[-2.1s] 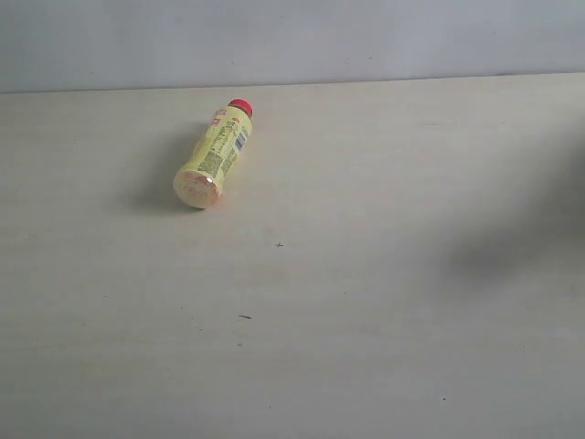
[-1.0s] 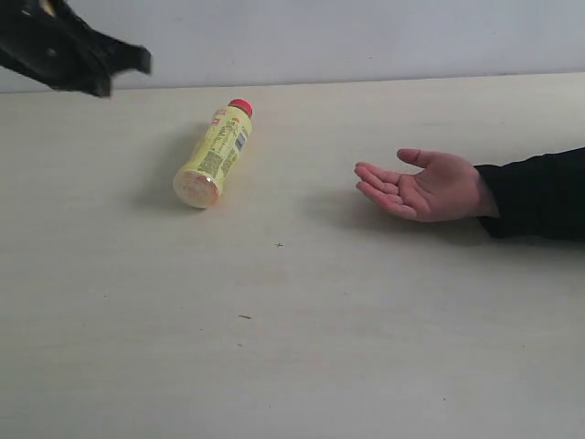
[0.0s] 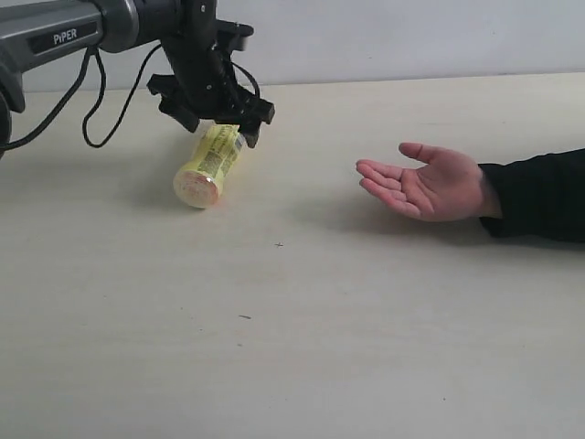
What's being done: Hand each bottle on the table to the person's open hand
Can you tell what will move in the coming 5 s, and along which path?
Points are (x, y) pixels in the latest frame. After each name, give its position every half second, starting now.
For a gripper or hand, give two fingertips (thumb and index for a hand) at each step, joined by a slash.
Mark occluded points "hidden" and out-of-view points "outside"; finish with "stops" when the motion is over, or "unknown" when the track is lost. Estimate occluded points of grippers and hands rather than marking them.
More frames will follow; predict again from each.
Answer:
yellow bottle with red cap: (215, 154) (217, 154) (217, 151) (217, 127) (240, 118) (362, 117) (427, 162) (424, 165) (414, 165) (410, 169) (408, 170)
person's hand: (400, 147)/(358, 163) (400, 147)/(359, 165) (400, 147)/(360, 167) (401, 146)/(358, 170) (402, 146)/(357, 172) (402, 146)/(355, 172) (404, 147)/(356, 173) (404, 147)/(356, 173) (405, 148)/(355, 174) (406, 148)/(352, 176) (407, 147)/(349, 176)
robot's left gripper: (199, 127)/(254, 143) (201, 146)/(253, 161) (211, 147)/(247, 159) (210, 127)/(249, 136) (227, 106)/(272, 116) (331, 101)/(392, 100) (421, 168)/(472, 142) (404, 175)/(449, 148) (395, 170)/(437, 143) (389, 173)/(446, 139) (378, 186)/(439, 157)

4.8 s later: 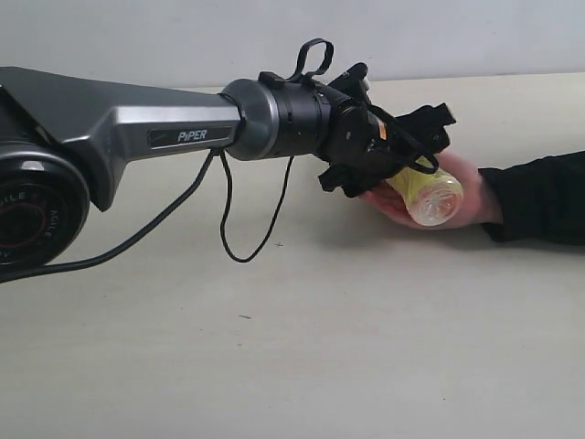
yellow bottle with red cap: (408, 171) (408, 167) (413, 165) (418, 166) (444, 155) (479, 143) hidden hidden hidden hidden hidden
person's hand: (407, 148)/(350, 177) (407, 146)/(348, 174) (411, 144)/(354, 167) (416, 142)/(358, 163) (445, 130)/(391, 159) (482, 115)/(432, 160) outside outside outside outside outside
robot's left gripper: (384, 179)/(444, 147) (373, 175)/(439, 152) (367, 166)/(438, 150) (388, 144)/(466, 132) (414, 120)/(506, 127) (388, 136)/(389, 136) (224, 172)/(225, 173) (151, 187)/(151, 187) (151, 187)/(151, 187) (90, 134)/(91, 135) outside

